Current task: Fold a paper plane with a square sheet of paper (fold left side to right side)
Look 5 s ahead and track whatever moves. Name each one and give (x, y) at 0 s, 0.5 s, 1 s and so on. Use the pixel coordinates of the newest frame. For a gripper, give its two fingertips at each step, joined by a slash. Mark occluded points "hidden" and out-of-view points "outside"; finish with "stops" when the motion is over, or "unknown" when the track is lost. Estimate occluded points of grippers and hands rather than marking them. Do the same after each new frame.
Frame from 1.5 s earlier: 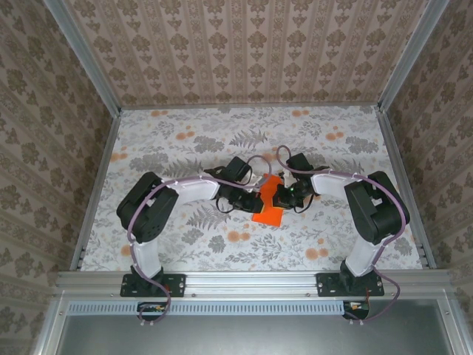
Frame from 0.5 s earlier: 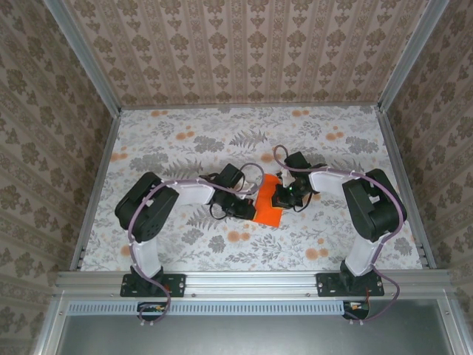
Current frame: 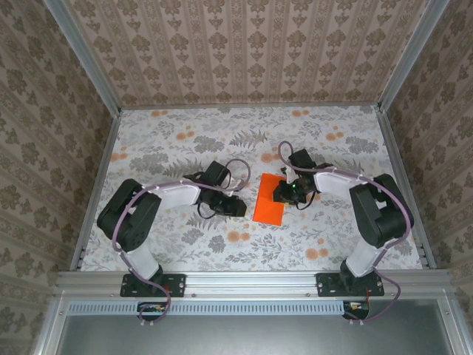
orange paper sheet: (271, 199) (271, 199) (271, 199) (269, 199) (267, 199) (265, 186) (263, 154) (251, 143) (248, 143) (245, 152) (239, 164)
robot's left gripper: (240, 214)/(245, 215) (255, 197)/(261, 197) (261, 199)/(263, 199) (258, 196)/(258, 196) (256, 197)/(257, 197) (239, 185)/(250, 185) (218, 161)/(231, 161) (237, 151)/(243, 158) (244, 155)/(245, 159) (244, 158)/(245, 158) (241, 161)/(241, 161)
robot's right gripper: (275, 201)/(279, 201) (283, 187)/(300, 191) (283, 189)/(300, 193) (274, 194)/(287, 199) (265, 200)/(273, 203) (268, 193)/(268, 193) (268, 162)/(268, 162) (254, 151)/(254, 151) (252, 152)/(252, 152) (253, 153)/(254, 151) (267, 156)/(274, 152)

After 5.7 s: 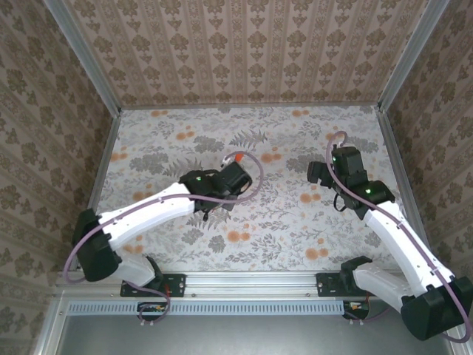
orange paper sheet: (231, 181) (231, 195) (236, 195) (239, 200) stops
robot's left gripper: (223, 190)/(223, 190) (224, 199)/(224, 199) (234, 200)/(234, 200) (238, 202)/(243, 203) (242, 203)/(257, 205) (225, 193)/(237, 191) (209, 195)/(219, 191) (214, 198)/(223, 194) (219, 203)/(228, 199) stops
robot's right gripper: (315, 168)/(343, 172) (323, 173)/(353, 180) (324, 179)/(353, 186) (318, 183)/(346, 189) (309, 188)/(336, 193) (280, 194)/(294, 197) (245, 181)/(258, 183) (241, 183)/(252, 185) (243, 184)/(250, 184) (242, 182)/(250, 182) (241, 187)/(247, 186)

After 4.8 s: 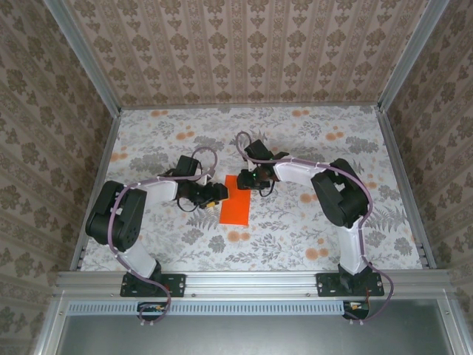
robot's left gripper: (218, 202)/(228, 198) (222, 202)/(231, 198) (225, 202)/(234, 198) (226, 205)/(234, 199) (227, 202)/(234, 196) (232, 204)/(232, 204) (232, 207)/(232, 207) (233, 208)/(233, 208) (233, 209)/(233, 209) (225, 210)/(232, 205) (225, 186)/(227, 185)
robot's right gripper: (240, 186)/(248, 186) (241, 187)/(247, 187) (241, 187)/(247, 187) (241, 187)/(247, 186) (240, 187)/(247, 186) (238, 186)/(248, 185) (243, 202)/(257, 194) (229, 234)/(241, 216) (229, 220)/(234, 214) (232, 218)/(232, 218) (233, 219)/(233, 219)

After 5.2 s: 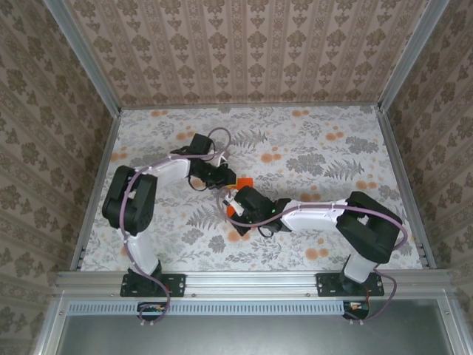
robot's left gripper: (235, 185)/(237, 184) (242, 194)/(243, 194) (242, 196)/(243, 196) (242, 196)/(243, 196) (243, 196)/(243, 196) (243, 196)/(243, 196) (242, 195)/(245, 194) (229, 180)/(232, 180) (238, 200)/(239, 199) (239, 204)/(240, 204) (237, 206)/(238, 206)
robot's right gripper: (232, 219)/(232, 219) (234, 216)/(234, 216) (245, 209)/(246, 209) (251, 206)/(251, 206) stops

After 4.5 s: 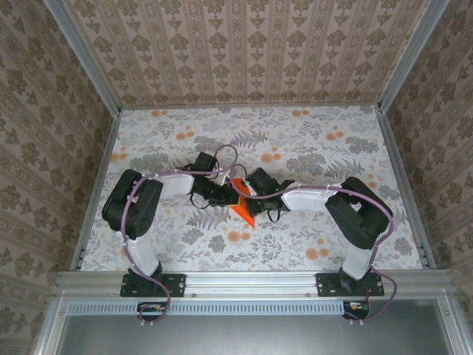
robot's right gripper: (250, 205)/(250, 205) (250, 205)/(250, 205) (250, 205)/(250, 205) (251, 199)/(256, 198) (241, 217)/(241, 217) (240, 215)/(240, 215) (243, 217)/(243, 217) (245, 219)/(245, 219) (251, 225)/(251, 225) (255, 228)/(255, 228) (258, 228)/(258, 228)

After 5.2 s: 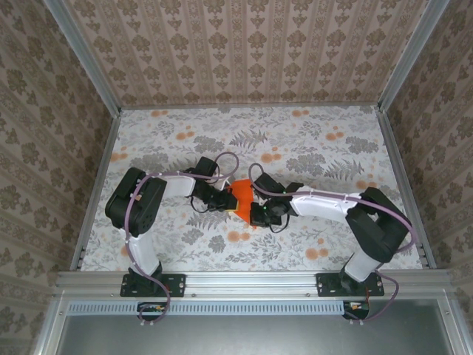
robot's left gripper: (237, 209)/(237, 209) (235, 209)/(237, 208) (239, 208)/(240, 208) (241, 214)/(241, 214) (240, 215)/(240, 215) (234, 212)/(234, 212) (224, 205)/(224, 205) (216, 196)/(222, 195) (213, 205)/(223, 200) (218, 206)/(227, 201) (221, 206)/(230, 201)
robot's right gripper: (253, 224)/(253, 224) (250, 224)/(250, 224) (250, 224)/(251, 224) (251, 224)/(251, 224) (251, 224)/(251, 224) (251, 224)/(251, 224) (251, 225)/(251, 225) (248, 217)/(258, 217) (249, 203)/(260, 200) (247, 203)/(253, 202) (252, 202)/(252, 202)

